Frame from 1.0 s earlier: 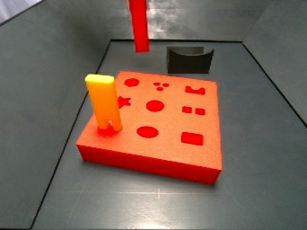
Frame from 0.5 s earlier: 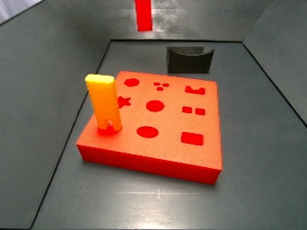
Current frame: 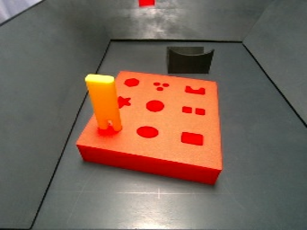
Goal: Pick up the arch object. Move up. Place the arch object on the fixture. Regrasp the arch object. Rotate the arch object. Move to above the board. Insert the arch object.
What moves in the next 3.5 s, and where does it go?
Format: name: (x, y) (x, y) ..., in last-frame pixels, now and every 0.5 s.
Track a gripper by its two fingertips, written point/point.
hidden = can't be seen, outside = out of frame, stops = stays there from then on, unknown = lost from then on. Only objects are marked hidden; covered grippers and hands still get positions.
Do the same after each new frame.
red arch block: (146, 2) (142, 3) (142, 7) (146, 10) (158, 13) (175, 17) (188, 44) (201, 50)
gripper: outside outside outside outside outside outside (201, 34)/(180, 32) (214, 40)/(193, 39)

